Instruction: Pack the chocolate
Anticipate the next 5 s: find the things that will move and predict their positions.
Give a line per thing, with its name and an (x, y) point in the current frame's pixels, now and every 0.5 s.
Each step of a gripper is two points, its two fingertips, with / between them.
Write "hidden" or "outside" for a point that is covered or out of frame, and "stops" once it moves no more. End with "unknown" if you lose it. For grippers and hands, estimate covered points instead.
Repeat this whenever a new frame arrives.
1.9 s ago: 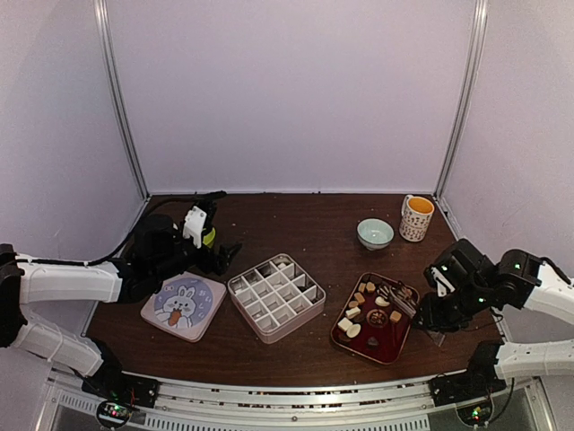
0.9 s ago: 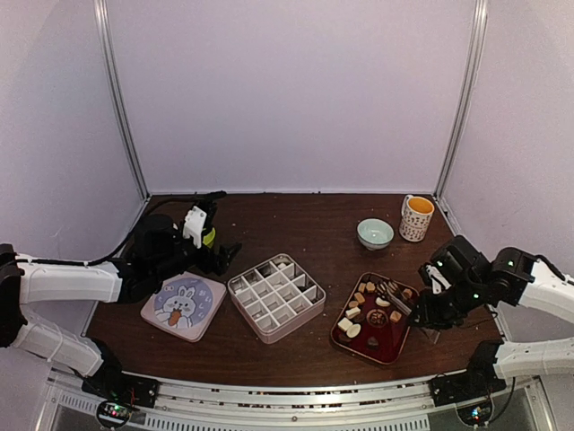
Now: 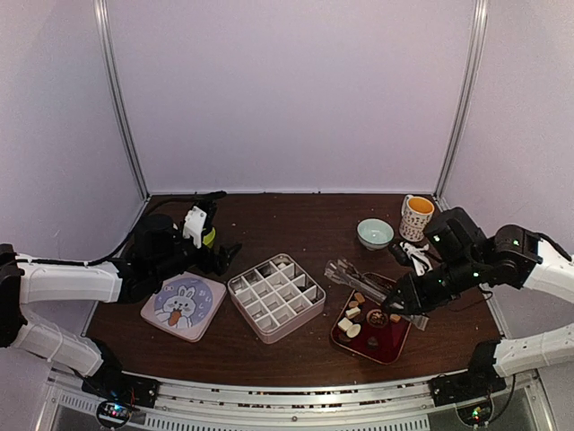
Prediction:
metal tongs: (374, 293) (321, 286) (290, 292) (278, 297) (273, 295) (285, 282) (345, 296) (388, 319) (395, 335) (395, 342) (394, 342)
small cream chocolate: (337, 270) (282, 265) (253, 273) (243, 281) (239, 287) stops
robot's right gripper: (382, 309)/(389, 308) (328, 301)/(335, 299) (296, 308)/(303, 306) (284, 311)/(292, 308) (281, 311)/(292, 308) (290, 301)/(301, 297) (351, 314)/(361, 310) (395, 336)/(406, 333) (402, 351)/(412, 349) (403, 358)/(414, 357) (401, 358)/(412, 357)

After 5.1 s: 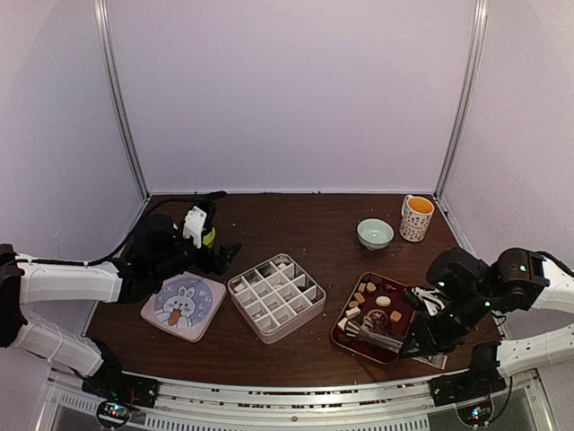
metal tongs: (394, 341) (391, 342) (391, 339) (392, 326) (366, 299) (328, 285) (304, 294) (302, 294) (306, 295) (347, 307) (389, 318)
oval white chocolate: (353, 330) (353, 330) (355, 327) (355, 308) (327, 280) (291, 264) (268, 275) hidden hidden hidden hidden
robot's right gripper: (400, 356)/(411, 356) (397, 357)/(408, 357) (397, 355)/(406, 355) (402, 341)/(410, 340) (376, 314)/(384, 313) (332, 300)/(340, 299) (308, 310)/(316, 308) (303, 315)/(314, 312) (307, 309)/(319, 305) (343, 301)/(354, 297) (397, 333)/(408, 330)

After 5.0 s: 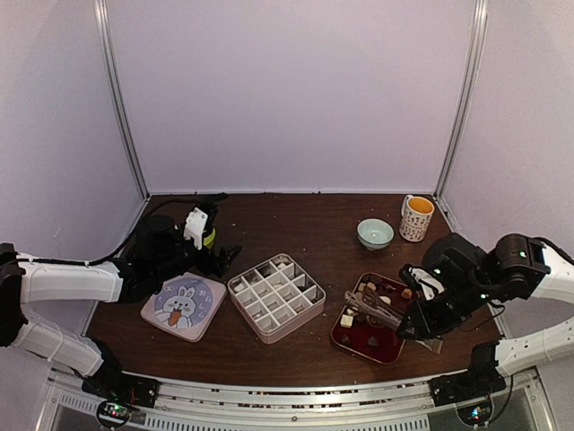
metal tongs: (392, 319) (394, 327) (393, 330) (391, 330) (392, 330) (396, 326) (394, 320) (379, 314) (323, 296) (285, 302) (284, 304)
brown chocolate: (359, 318) (359, 318) (359, 317) (360, 314) (361, 312) (365, 307) (361, 301) (344, 293) (283, 276) (248, 286) (248, 289)
robot's right gripper: (398, 334)/(410, 332) (403, 343)/(415, 341) (401, 346)/(413, 344) (397, 347)/(409, 344) (397, 345)/(406, 344) (403, 340)/(411, 338) (401, 335)/(410, 333) (389, 328)/(396, 327) (329, 312)/(337, 310) (293, 318)/(300, 316) (292, 321)/(301, 318)

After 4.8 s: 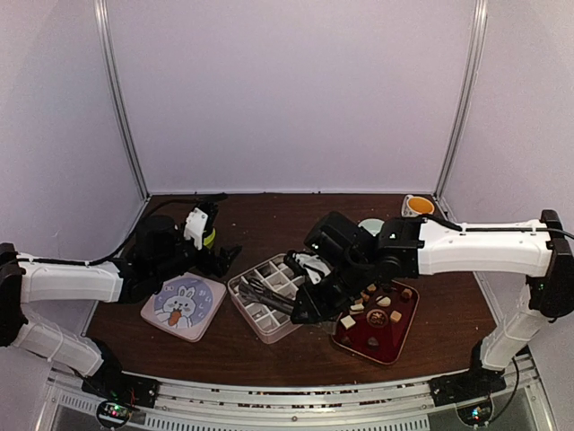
metal tongs: (284, 304) (283, 304) (316, 307) (354, 311) (382, 329) (388, 339) (385, 339) (384, 334) (372, 323) (348, 311) (325, 308)
square white chocolate: (348, 321) (348, 321) (348, 321) (348, 321) (348, 321) (348, 321) (348, 321) (349, 317) (335, 306) (308, 292) (285, 290)
robot's right gripper: (292, 321)/(300, 318) (291, 321)/(302, 317) (308, 314)/(319, 310) (364, 329)/(375, 325) (389, 347)/(400, 343) (396, 354)/(408, 350) (393, 355)/(404, 351) (390, 349)/(399, 345) (390, 331)/(398, 328) (360, 320)/(368, 317) (326, 324)/(335, 321)

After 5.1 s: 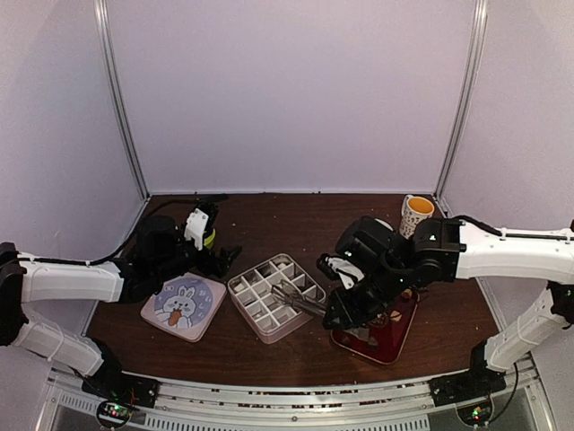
metal tongs: (318, 310) (311, 312) (309, 311) (346, 303) (381, 316) (388, 322) (387, 325) (387, 327) (385, 322) (373, 309) (343, 308)
square white chocolate: (280, 292) (274, 297) (274, 304) stops
rectangular white chocolate: hidden hidden hidden hidden (356, 309) (356, 309) (357, 308) (357, 308) (356, 301) (339, 288) (305, 289)
robot's right gripper: (325, 326)/(333, 323) (317, 328)/(328, 324) (316, 326)/(327, 321) (354, 319)/(366, 315) (393, 334)/(406, 330) (395, 340)/(410, 336) (391, 341)/(406, 337) (391, 342)/(405, 338) (392, 339)/(403, 336) (382, 322)/(392, 319) (347, 318)/(357, 316)

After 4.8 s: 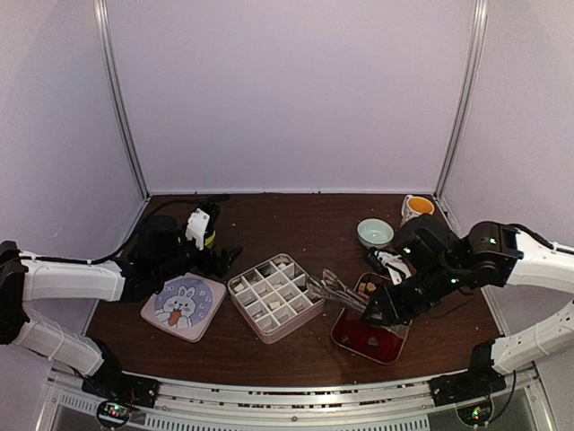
metal tongs: (356, 304) (317, 314) (299, 317) (297, 316) (299, 313) (338, 316) (378, 338) (387, 343) (391, 346) stops
rectangular white chocolate: (318, 285) (277, 297) (257, 303) (255, 309) (257, 315) stops
robot's right gripper: (363, 320)/(373, 317) (320, 329)/(330, 325) (303, 334)/(313, 330) (303, 334)/(314, 329) (306, 330)/(318, 325) (357, 329)/(369, 324) (391, 351)/(402, 345) (402, 359)/(413, 353) (403, 362)/(413, 355) (401, 362)/(411, 355) (399, 363)/(408, 357)

